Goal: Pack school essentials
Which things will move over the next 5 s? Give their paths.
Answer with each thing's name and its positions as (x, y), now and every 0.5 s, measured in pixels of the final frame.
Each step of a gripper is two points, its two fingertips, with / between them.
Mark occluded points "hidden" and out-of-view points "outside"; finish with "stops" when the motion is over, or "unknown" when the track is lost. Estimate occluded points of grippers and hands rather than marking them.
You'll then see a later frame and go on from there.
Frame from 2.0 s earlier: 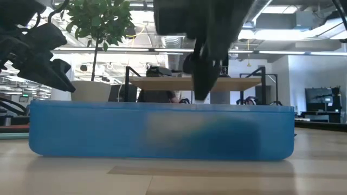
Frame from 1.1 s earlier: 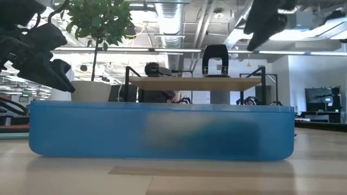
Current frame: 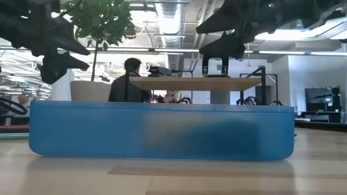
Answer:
orange pencil: hidden hidden hidden hidden hidden hidden hidden hidden (124, 79) (150, 88) hidden
robot's left gripper: (88, 65)/(88, 54) (80, 60)/(82, 53) (73, 96)/(76, 92) (72, 122)/(74, 125) (71, 128)/(72, 129) (73, 125)/(73, 125) (74, 105)/(74, 105) (97, 69)/(97, 69) (133, 77)/(133, 77) (163, 93)/(163, 93) (172, 92)/(172, 88)
robot's right gripper: (195, 32)/(199, 52) (194, 25)/(197, 46) (194, 25)/(197, 46) (194, 26)/(198, 47) (195, 29)/(199, 49) (195, 29)/(199, 49) (195, 29)/(199, 49) (196, 36)/(200, 53) outside/(221, 14) outside/(234, 8) outside/(234, 8)

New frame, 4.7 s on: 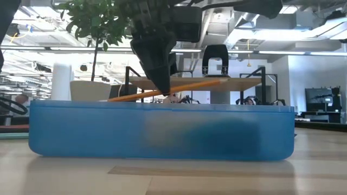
red and black scissors: (11, 129) (11, 129) (11, 129) (11, 129) (11, 129) (11, 129) (11, 129) (11, 129) (11, 129) (18, 118) (28, 103)
robot's left gripper: (165, 94)/(165, 92) (173, 89)/(172, 85) (134, 35)/(132, 29) (75, 73)/(74, 69) (52, 90)/(50, 85) (32, 95)/(31, 89) (20, 101)/(18, 97) (8, 115)/(5, 114) (15, 129)/(13, 130) (17, 134)/(16, 136) (44, 108)/(44, 107)
robot's right gripper: outside/(234, 8) outside/(234, 8) outside/(234, 8) (224, 1)/(226, 19) (223, 2)/(225, 20) (223, 2)/(225, 20) (222, 0)/(225, 19) outside/(225, 19) outside/(225, 17) stops

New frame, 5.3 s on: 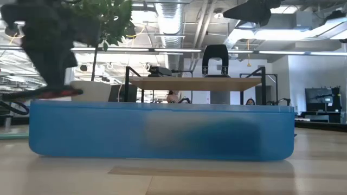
red and black scissors: (34, 95) (89, 53) (147, 70) (185, 97) (196, 108) stops
robot's left gripper: (60, 94)/(59, 93) (129, 44)/(128, 41) (192, 56)/(191, 54) (212, 70)/(210, 64) (223, 51)/(223, 41) outside outside outside outside outside outside
robot's right gripper: outside/(223, 14) outside outside outside outside outside outside outside/(241, 15) (257, 49)/(264, 62) (273, 98)/(279, 102) (271, 125)/(276, 125)

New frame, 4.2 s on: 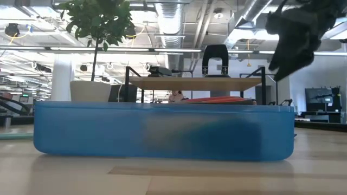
small blue eraser: (284, 135) (284, 135) (284, 135) (279, 130) (266, 115) (253, 101) (190, 45) (152, 63) (130, 83) hidden hidden
robot's right gripper: (267, 69)/(274, 79) (274, 112)/(282, 114) (268, 133)/(273, 130) (276, 143)/(280, 137) (280, 136)/(281, 134) (248, 103)/(250, 103) (178, 34)/(180, 39) (137, 43)/(139, 49) (126, 82)/(129, 89) (136, 89)/(144, 103) (196, 55)/(199, 65)

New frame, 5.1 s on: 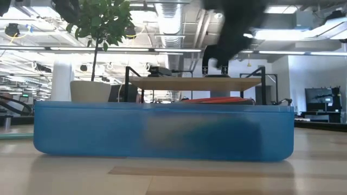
yellow pen: hidden hidden hidden hidden hidden (297, 95) (213, 39) (190, 69) (190, 88) hidden hidden
robot's left gripper: outside outside outside outside outside outside outside outside outside outside (75, 1)/outside
robot's right gripper: (211, 58)/(214, 67) (334, 97)/(342, 98) outside outside outside (328, 89)/(329, 90) (208, 32)/(209, 34) (194, 71)/(194, 73) (195, 95)/(194, 96) (193, 91)/(191, 95) (214, 82)/(212, 83)

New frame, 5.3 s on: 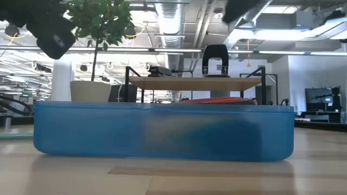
mint green pencil: (10, 136) (10, 136) (10, 136) (10, 136) (10, 132) (11, 114) (67, 62) (128, 72) (156, 86) (170, 94) hidden
robot's left gripper: (72, 24)/(64, 12) (31, 83)/(16, 72) (2, 124)/outside outside outside outside (71, 63)/(71, 63) (136, 68)/(136, 68) (158, 99)/(158, 99) (167, 100)/(167, 100) (165, 96)/(162, 91)
robot's right gripper: (222, 22)/(221, 31) outside outside outside/(220, 0) outside outside outside outside outside outside outside

